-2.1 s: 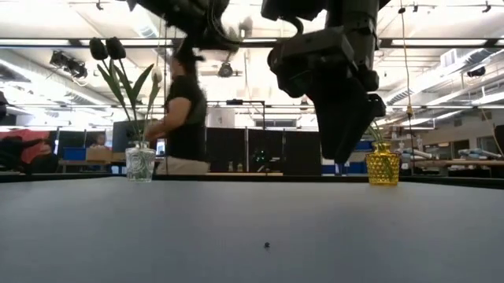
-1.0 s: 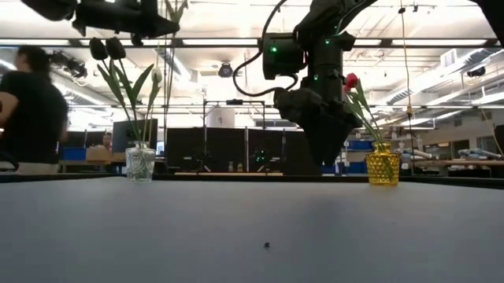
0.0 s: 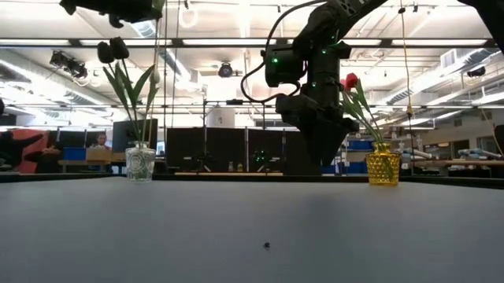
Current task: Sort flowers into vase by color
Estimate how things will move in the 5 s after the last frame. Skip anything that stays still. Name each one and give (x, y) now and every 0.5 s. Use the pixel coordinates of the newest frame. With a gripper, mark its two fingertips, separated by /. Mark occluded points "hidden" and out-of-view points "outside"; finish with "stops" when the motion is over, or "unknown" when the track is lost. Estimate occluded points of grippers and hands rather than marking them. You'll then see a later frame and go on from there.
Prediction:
white tulip: (158, 22) (154, 41) (150, 60) (148, 71) (151, 71) (153, 73) (153, 95) (153, 97) (158, 105) stops
robot's left gripper: (161, 16)/(161, 16) (150, 36)/(151, 36) (152, 60)/(152, 60) (151, 62)/(151, 61) (155, 61)/(155, 61) (158, 64)/(158, 64) (156, 69)/(158, 64) (155, 52)/(157, 48) (152, 58)/(156, 52) (145, 32)/(151, 23) outside
robot's right gripper: (316, 166)/(326, 168) (317, 165)/(327, 168) (322, 165)/(331, 168) (323, 165)/(333, 168) (323, 164)/(333, 167) (323, 164)/(333, 167) (323, 164)/(333, 167) (324, 163)/(334, 167) (324, 163)/(334, 167) (300, 156)/(311, 162) (269, 45)/(274, 57)

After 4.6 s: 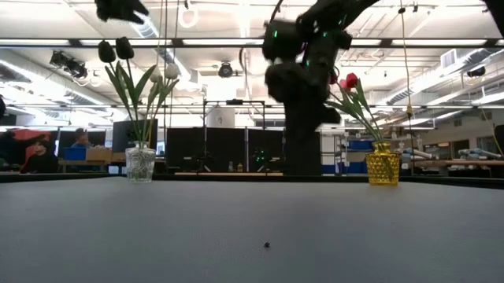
robot's left gripper: (144, 24)/(149, 16) outside outside outside (187, 3)/(187, 3) (171, 51)/(171, 51) (158, 59)/(157, 59) (146, 63)/(145, 63) (130, 80)/(129, 79) (127, 75)/(127, 75) (128, 84)/(128, 83)
robot's right gripper: (291, 143)/(301, 150) (267, 15)/(271, 28) outside outside outside (397, 33)/(397, 33) (399, 46)/(399, 46) (405, 39)/(405, 39) (404, 68)/(404, 68) (405, 66)/(402, 69) (408, 66)/(405, 69)

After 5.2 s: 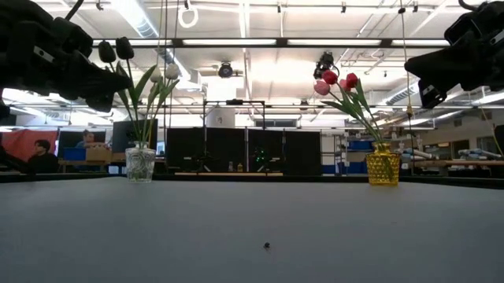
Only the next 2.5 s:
robot's left gripper: (128, 84)/(128, 83) (128, 64)/(127, 64) stops

